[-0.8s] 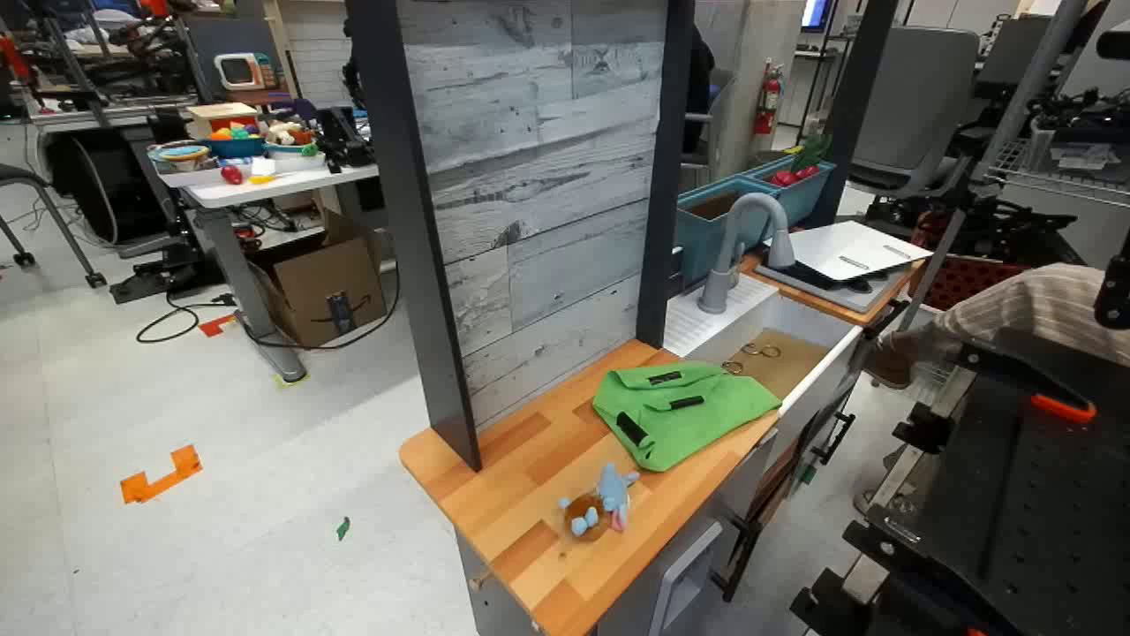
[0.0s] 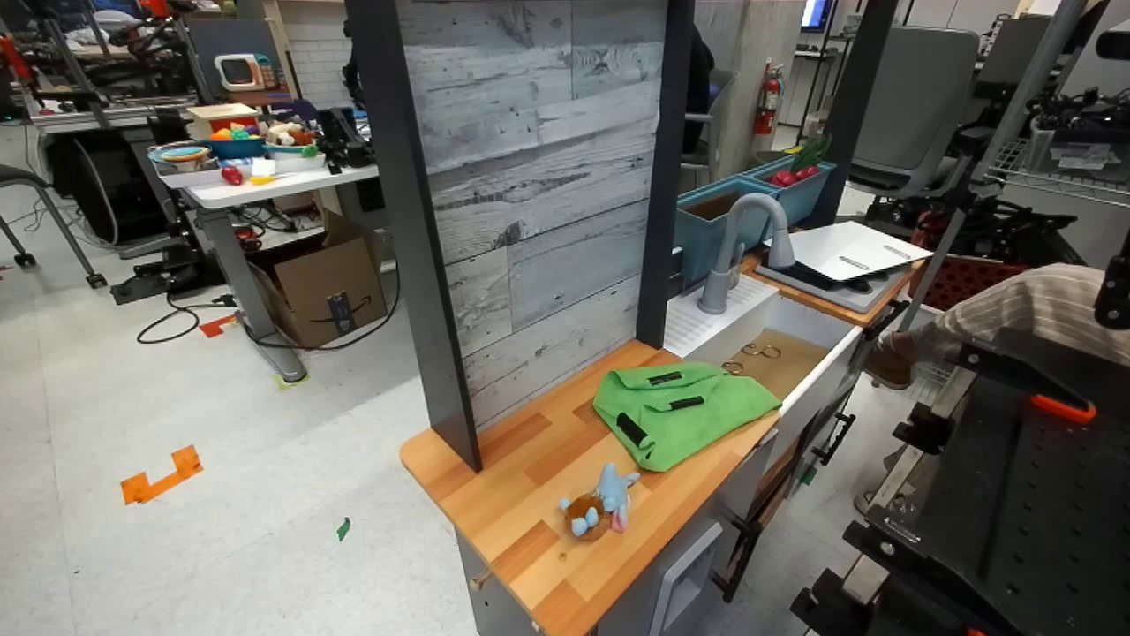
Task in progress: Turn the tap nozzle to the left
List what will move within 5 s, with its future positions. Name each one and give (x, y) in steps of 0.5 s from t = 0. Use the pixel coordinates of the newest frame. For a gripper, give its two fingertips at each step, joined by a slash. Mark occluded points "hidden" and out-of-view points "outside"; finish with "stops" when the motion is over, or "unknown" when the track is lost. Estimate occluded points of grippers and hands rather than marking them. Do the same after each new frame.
grey toy tap: (745, 246) (745, 246) (745, 246) (745, 246) (745, 246) (745, 246) (744, 246) (741, 247) (731, 248) (720, 249) (714, 249)
gripper: outside (815, 41)/(788, 64) (806, 145)/(791, 161) (816, 180)/(798, 192) (822, 207)/(795, 220) (809, 219)/(771, 230) (789, 229)/(768, 235) (779, 232)/(767, 235) (763, 236)/(747, 237) (729, 234)/(714, 231) (709, 230)/(694, 224)

